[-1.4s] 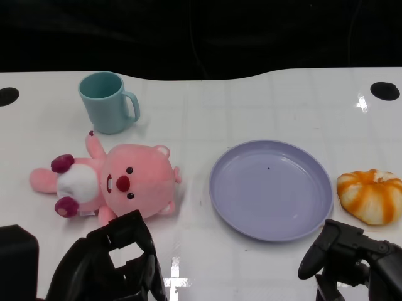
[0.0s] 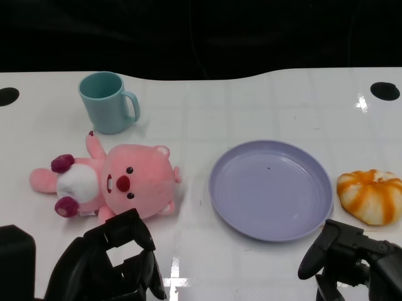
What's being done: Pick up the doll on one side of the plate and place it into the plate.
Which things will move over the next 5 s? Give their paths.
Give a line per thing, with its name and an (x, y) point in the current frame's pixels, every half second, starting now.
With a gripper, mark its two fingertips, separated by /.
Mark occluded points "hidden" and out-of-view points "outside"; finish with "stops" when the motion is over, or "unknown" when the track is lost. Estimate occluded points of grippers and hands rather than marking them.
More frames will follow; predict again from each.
pink plush doll: (113, 182) (113, 182) (113, 182) (113, 182) (113, 182) (113, 182) (114, 176) (116, 171) (120, 176) (127, 164) (170, 146)
left gripper: (165, 299)/(154, 250) (173, 242)/(165, 196) (156, 228)/(147, 160) (131, 218)/(130, 136) (112, 213)/(116, 137) (99, 211)/(105, 151) (95, 204)/(100, 159) (99, 198)/(102, 160) (104, 202)/(104, 164) (111, 189)/(114, 142) (152, 172)/(158, 121)
right gripper: (322, 300)/(301, 277) (318, 300)/(297, 278) (314, 299)/(294, 274) (315, 299)/(295, 273) (316, 299)/(296, 273) (317, 300)/(297, 274) (316, 300)/(296, 278) (315, 300)/(295, 281) (315, 300)/(295, 282) (312, 300)/(292, 278) (312, 300)/(293, 274)

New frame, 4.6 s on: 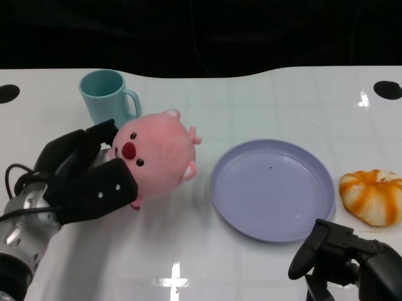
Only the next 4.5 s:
pink plush doll: (128, 162) (181, 142) (251, 145) (271, 164) (276, 184) stops
left gripper: (113, 187)/(116, 138) (162, 168)/(168, 117) (234, 173)/(241, 120) (255, 187)/(264, 135) (267, 187)/(283, 123) (258, 187)/(279, 117) (254, 180)/(261, 122) (214, 229)/(222, 182) (181, 272)/(182, 225) (165, 295)/(158, 245)
right gripper: (311, 300)/(291, 277) (313, 300)/(293, 273) (316, 300)/(296, 283) (316, 300)/(296, 286) (317, 300)/(296, 287) (322, 300)/(302, 285) (319, 300)/(300, 277) (316, 300)/(295, 285) (318, 300)/(296, 288) (320, 300)/(299, 288)

